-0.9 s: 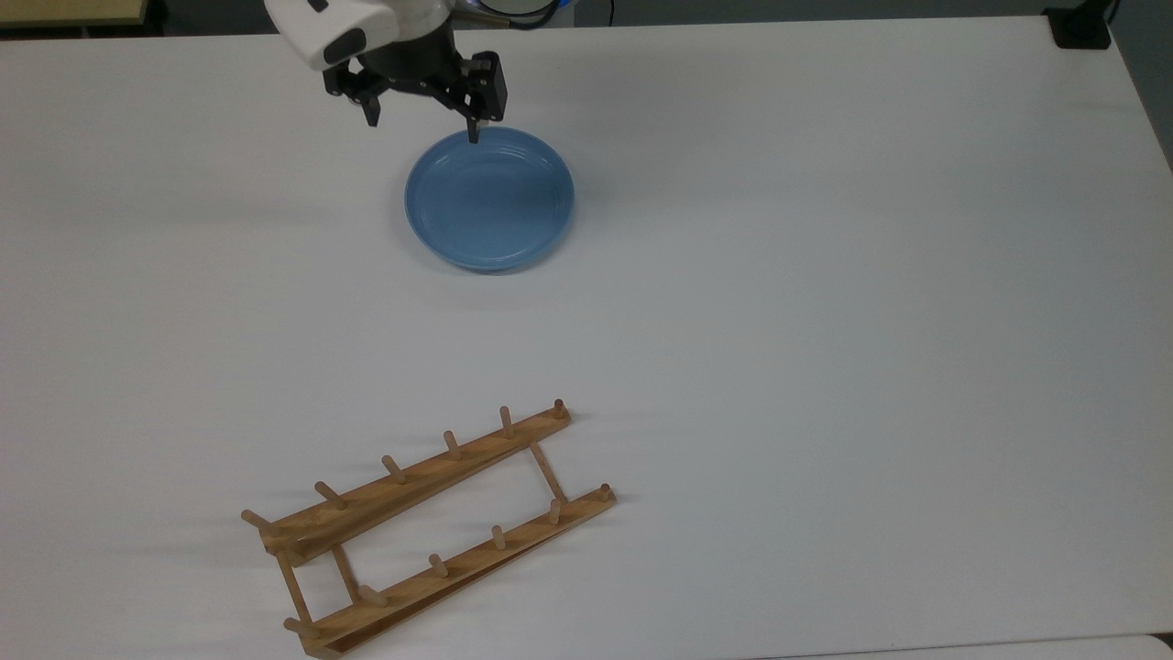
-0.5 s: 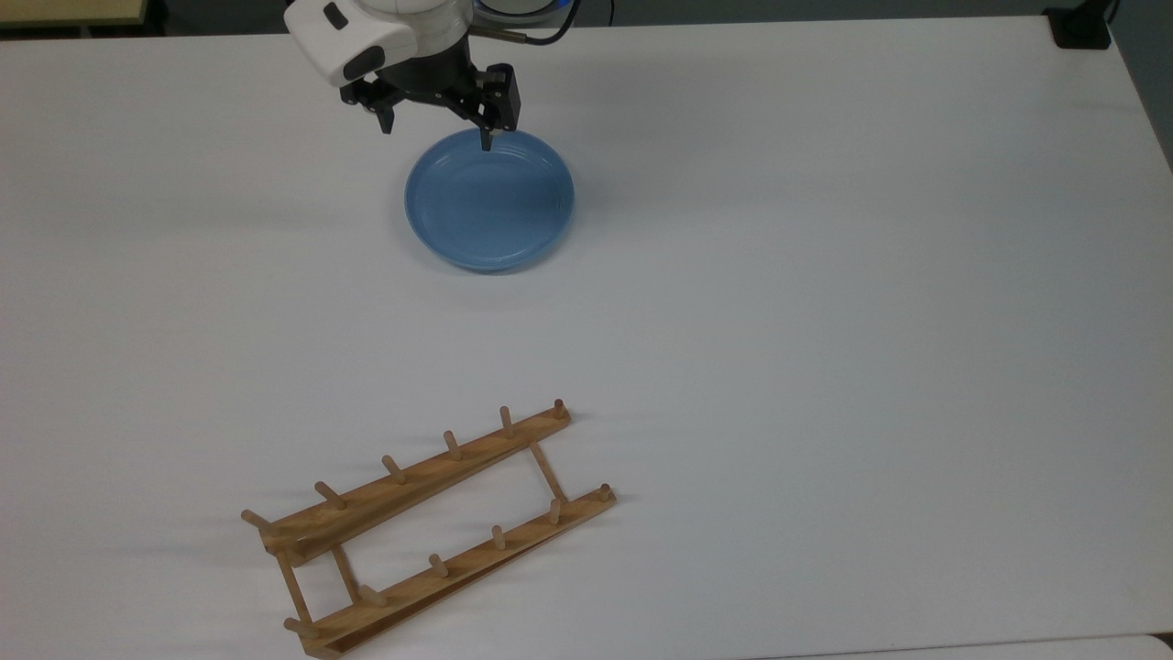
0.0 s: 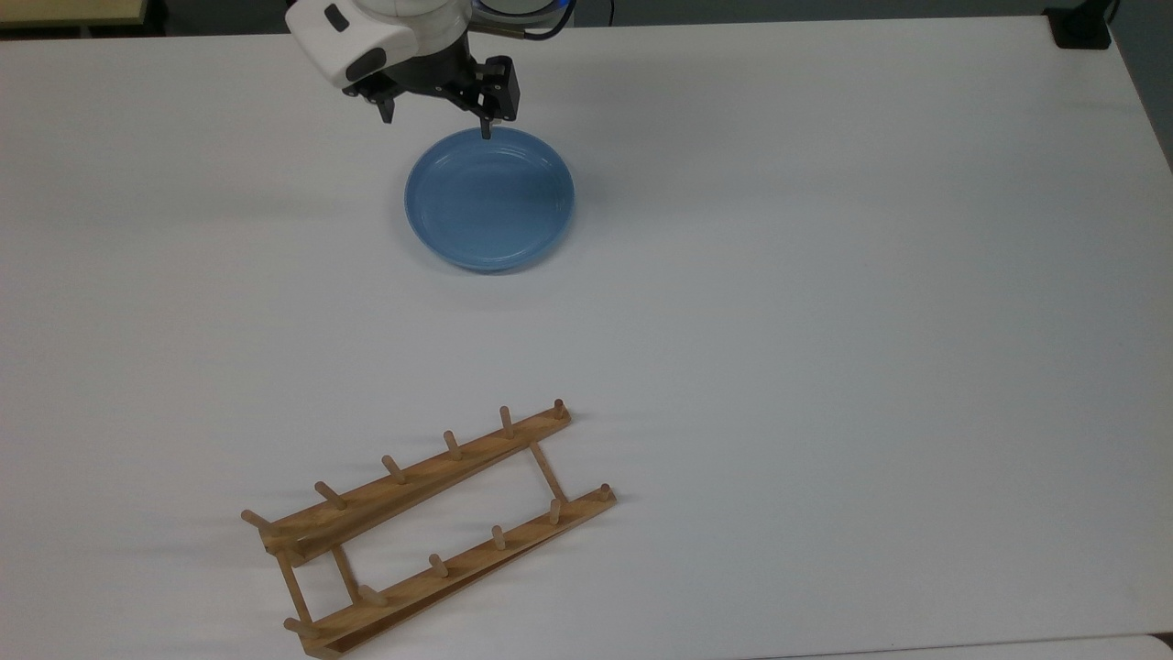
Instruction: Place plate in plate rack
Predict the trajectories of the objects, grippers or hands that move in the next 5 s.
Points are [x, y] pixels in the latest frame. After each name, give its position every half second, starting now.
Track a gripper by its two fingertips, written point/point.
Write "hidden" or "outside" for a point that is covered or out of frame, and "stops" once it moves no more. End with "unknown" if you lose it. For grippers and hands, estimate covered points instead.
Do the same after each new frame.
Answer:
blue plate: [489, 200] [489, 200] [489, 200] [493, 198] [502, 202] [511, 217] [508, 234] [486, 300] [437, 358] [371, 397] [394, 433]
gripper: [393, 114]/[483, 128] [392, 140]/[478, 137] [391, 218]/[457, 211] [415, 238]/[448, 232] [425, 236]/[443, 232] [427, 233]/[434, 231] [417, 232]/[421, 231] [400, 245]/[405, 245] [324, 284]/[330, 286] [289, 292]/[294, 296] [320, 335]/[325, 338]

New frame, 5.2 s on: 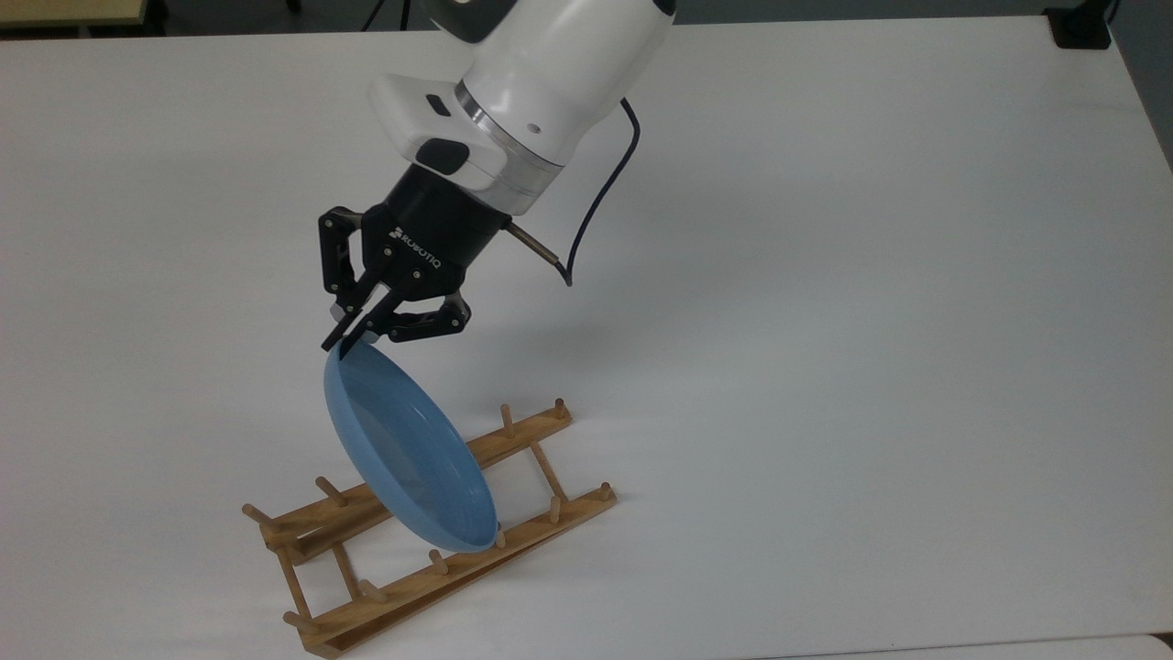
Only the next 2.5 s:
blue plate: [411, 446] [417, 455] [405, 460] [417, 467] [429, 477] [429, 477]
gripper: [330, 346]/[334, 349] [341, 352]/[345, 356] [332, 356]/[336, 360] [345, 373]/[350, 378] [349, 371]/[381, 398] [386, 341]/[465, 407]

